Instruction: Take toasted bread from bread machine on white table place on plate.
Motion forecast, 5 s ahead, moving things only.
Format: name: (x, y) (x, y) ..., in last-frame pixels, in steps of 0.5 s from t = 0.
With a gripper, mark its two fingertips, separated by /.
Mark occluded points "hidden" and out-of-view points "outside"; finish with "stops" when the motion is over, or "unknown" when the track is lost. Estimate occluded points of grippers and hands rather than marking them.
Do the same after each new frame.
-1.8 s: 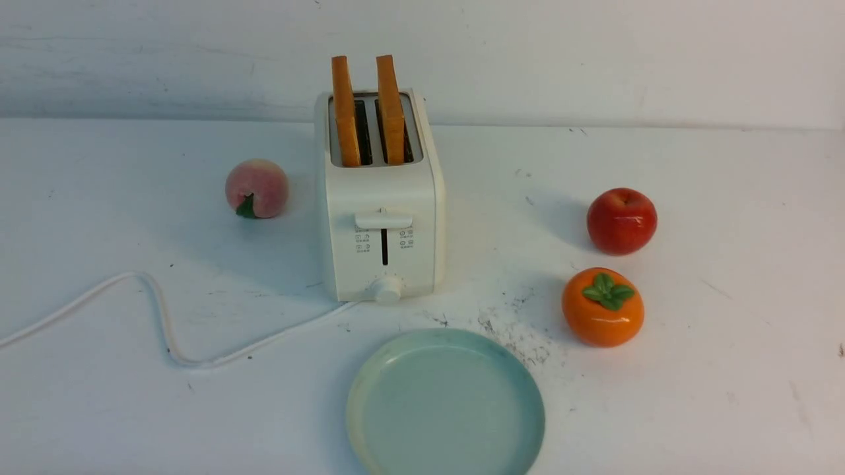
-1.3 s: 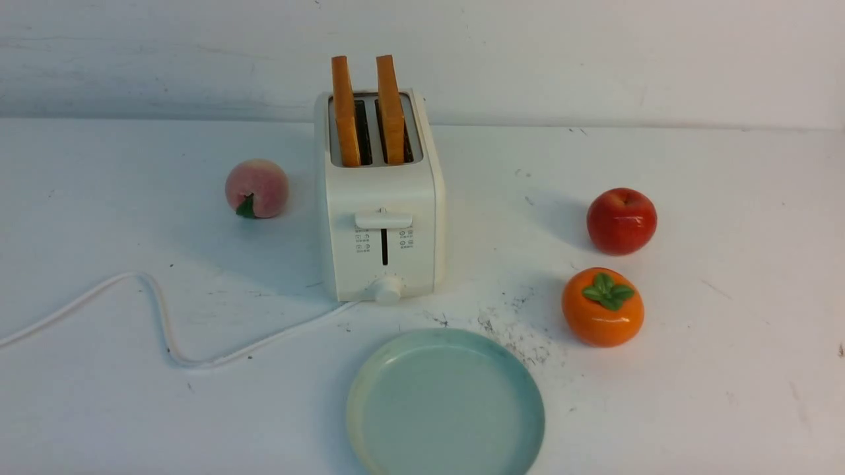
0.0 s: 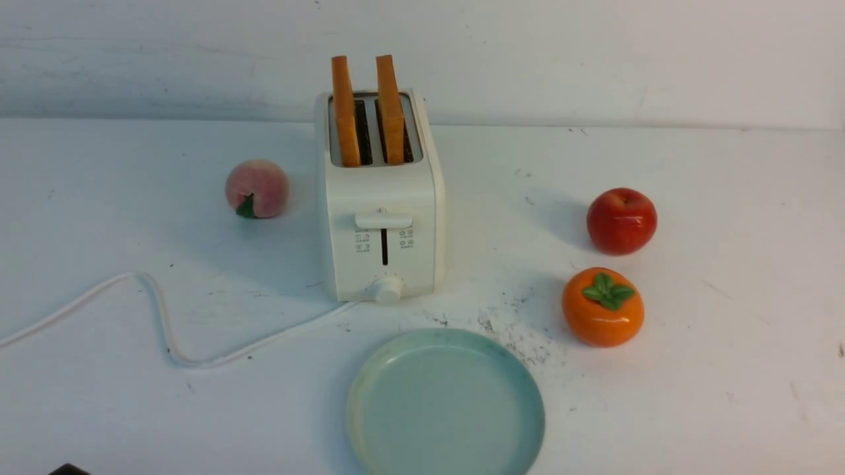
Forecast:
toast slice: (391, 116) (391, 116) (391, 116) (391, 116) (391, 116) (391, 116) (391, 116) (395, 47) (574, 0) (591, 198) (534, 323)
robot's left gripper: outside outside/(74, 462) (70, 472)/(51, 445) (65, 470)/(50, 444) (64, 469)/(49, 443) (64, 469)/(49, 443) (64, 469)/(50, 443) (71, 474)/(58, 449) outside/(67, 455) outside/(72, 458) outside/(75, 461)
robot's right gripper: outside outside outside (554, 299)/(555, 299) (438, 140)/(449, 139) (367, 110)/(407, 99) (377, 118)/(405, 108) (404, 2)/outside outside outside (574, 292)/(580, 295)

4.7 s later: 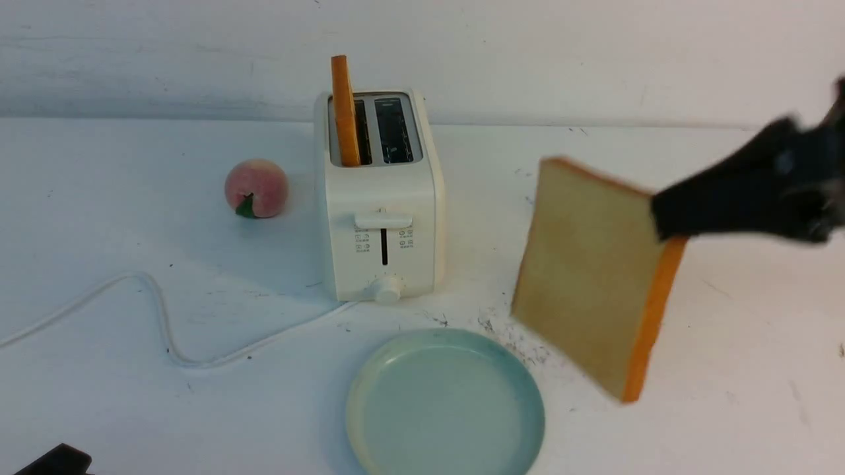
toast slice: (598, 277) (491, 354) (466, 393) (446, 385) (451, 387) (461, 395) (465, 400) (468, 404) stops
robot's left gripper: outside/(74, 459) outside/(77, 462) outside/(77, 462) outside/(77, 462) outside/(78, 462) outside/(78, 462) outside/(78, 463) outside/(79, 463) (52, 438)/(50, 434) (116, 409)/(116, 409) (218, 251)/(218, 251)
robot's right gripper: (655, 208)/(662, 208) (552, 300)/(557, 304) (521, 341)/(526, 347) (497, 332)/(501, 337) (499, 338)/(505, 343) (490, 355)/(508, 367) (498, 380)/(527, 384) (497, 337)/(526, 332) (545, 295)/(546, 295) (833, 297)/(834, 296) outside

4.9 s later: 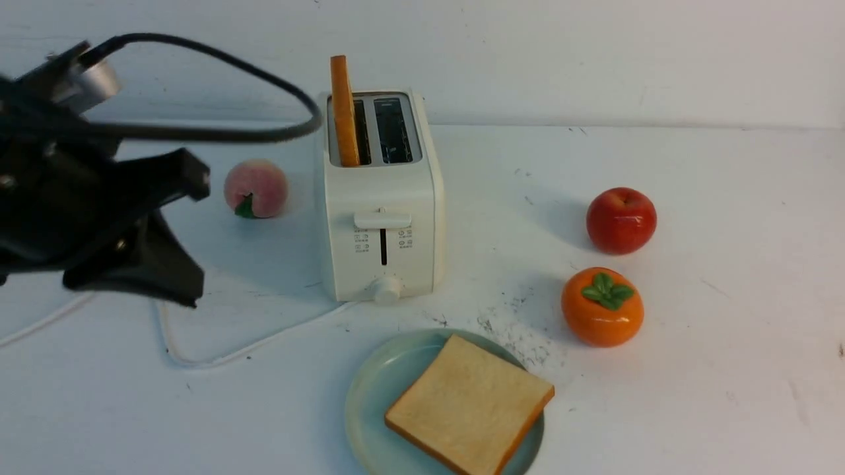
toast slice: (346, 116) (346, 116) (346, 116) (346, 116) (346, 116) (346, 116) (426, 196) (501, 275) (507, 352) (507, 373) (501, 384)
robot's left gripper: (192, 288)/(192, 288) (315, 148)/(315, 148) (325, 133)/(353, 135) (331, 112)/(370, 113) (331, 124)/(367, 128) (340, 99)/(348, 99) outside (444, 257)/(454, 257) (459, 337)/(468, 338) (463, 358)/(472, 359) (457, 344)/(465, 345)

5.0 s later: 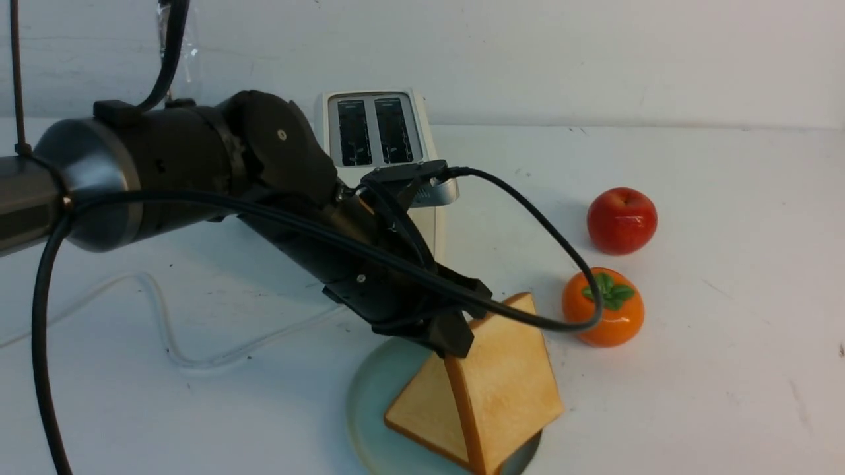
toast slice: (466, 405) (452, 398) (442, 392) stops
toast slice: (502, 385) (487, 373) (463, 376) (450, 381) stops
pale green plate: (445, 408) (437, 403) (430, 400) stops
robot's left gripper: (458, 345)/(466, 346) (429, 339)/(437, 340) (404, 337)/(421, 340) (369, 334)/(409, 342) (372, 364)/(374, 365) (373, 365)/(373, 365) (373, 365)/(373, 365) (365, 377)/(365, 377) (367, 374)/(367, 374) (388, 299)/(389, 299) (141, 176)/(141, 176)

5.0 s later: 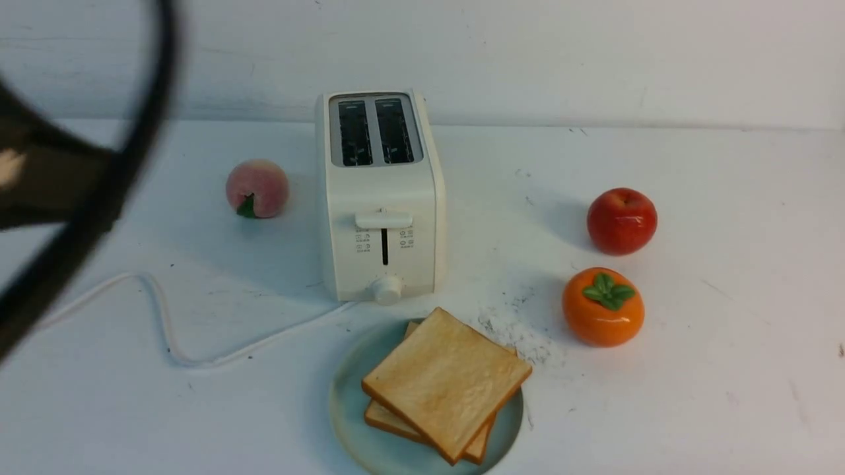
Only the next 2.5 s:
robot's left gripper: (110, 193)/(110, 193) (21, 441)/(21, 441) outside outside outside outside

